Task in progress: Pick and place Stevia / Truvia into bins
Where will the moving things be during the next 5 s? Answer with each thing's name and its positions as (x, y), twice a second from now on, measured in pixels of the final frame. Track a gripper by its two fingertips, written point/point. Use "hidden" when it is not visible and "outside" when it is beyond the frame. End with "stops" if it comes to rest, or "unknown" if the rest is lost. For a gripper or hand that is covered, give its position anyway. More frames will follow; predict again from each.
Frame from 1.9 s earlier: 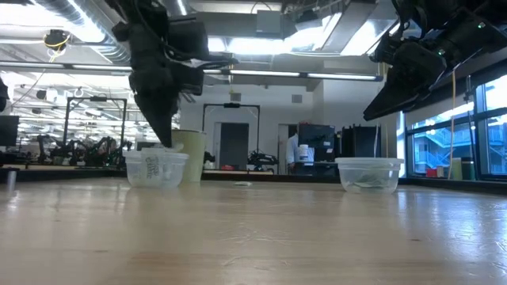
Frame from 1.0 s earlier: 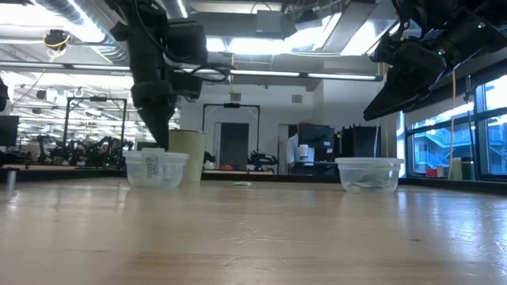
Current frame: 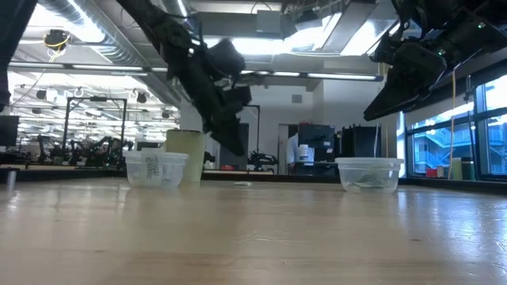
small white sweetener packet: (242, 184) (242, 184) (242, 184) (242, 184) (244, 183) (246, 183) (240, 180) (206, 163) (171, 147) (165, 154) (165, 168)
robot's left gripper: (240, 154)/(242, 154) (242, 174)/(245, 175) (240, 180)/(242, 181) (241, 180)/(244, 180) (239, 178)/(243, 178) (238, 188)/(242, 188) (240, 184)/(241, 184) (236, 135)/(236, 135) (170, 130)/(170, 130) (155, 152)/(155, 152) (162, 141)/(164, 141)

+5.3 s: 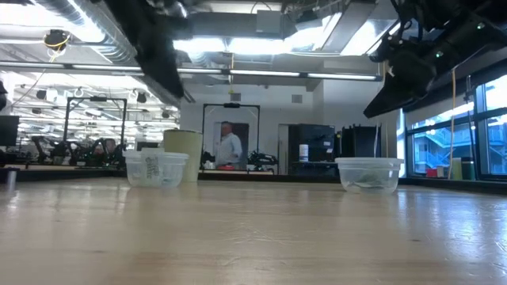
robot's left gripper: (180, 99)/(181, 98) (167, 62)/(166, 59) (143, 42)/(141, 38) (135, 60)/(134, 56) (142, 79)/(141, 76) stops
robot's right gripper: (364, 116)/(366, 118) (370, 82)/(370, 88) (385, 81)/(384, 89) (401, 68)/(399, 77) (401, 66)/(399, 75) (395, 73)/(393, 82) (388, 77)/(386, 86) stops

